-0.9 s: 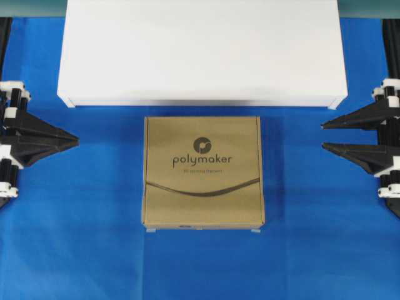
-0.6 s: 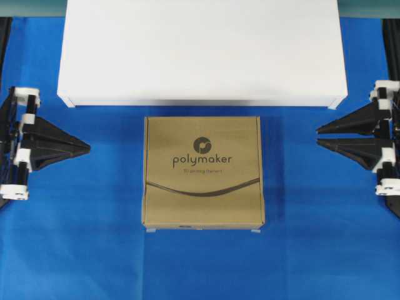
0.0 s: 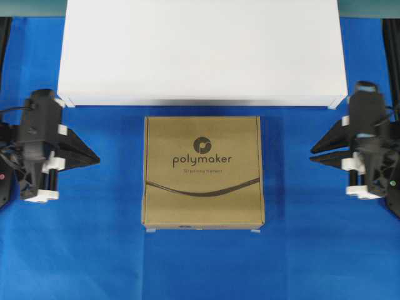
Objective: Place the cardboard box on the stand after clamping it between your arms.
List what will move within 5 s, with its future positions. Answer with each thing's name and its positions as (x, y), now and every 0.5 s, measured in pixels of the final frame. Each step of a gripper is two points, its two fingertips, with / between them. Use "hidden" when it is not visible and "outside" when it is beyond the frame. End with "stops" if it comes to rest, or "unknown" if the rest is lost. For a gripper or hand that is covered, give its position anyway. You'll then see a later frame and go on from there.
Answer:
brown Polymaker cardboard box: (203, 172) (203, 172) (203, 172) (203, 170) (203, 168) (203, 162) (208, 139) (212, 117) (215, 93) (208, 67) (206, 35)
robot's left gripper: (101, 156)/(100, 161) (111, 145)/(108, 185) (128, 152)/(126, 191) (151, 156)/(151, 194) (158, 155)/(156, 192) (158, 143)/(156, 182) (157, 113)/(155, 161) (160, 105)/(159, 151) (171, 68)/(172, 113) (163, 41)/(165, 84) outside/(171, 35)
robot's right gripper: (310, 155)/(310, 153) (300, 177)/(303, 140) (283, 184)/(286, 145) (260, 186)/(261, 148) (248, 184)/(249, 147) (248, 178)/(250, 139) (264, 160)/(266, 113) (264, 150)/(266, 104) (265, 120)/(267, 77) (255, 90)/(257, 49) (252, 59)/(256, 24)

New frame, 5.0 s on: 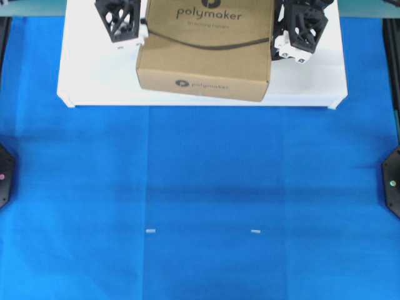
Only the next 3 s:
brown Polymaker cardboard box: (206, 36) (206, 18) (204, 27) (204, 35) (203, 41) (204, 39) (204, 37)
robot's left gripper: outside/(171, 36) outside/(175, 25) outside/(172, 32) (164, 6)/(170, 44) (157, 8)/(164, 46) (149, 1)/(159, 39) outside/(135, 36)
robot's right gripper: (252, 60)/(256, 24) (246, 37)/(249, 1) (245, 42)/(247, 7) (246, 56)/(248, 22) (250, 58)/(253, 25) (258, 55)/(262, 22) (287, 45)/(296, 12)

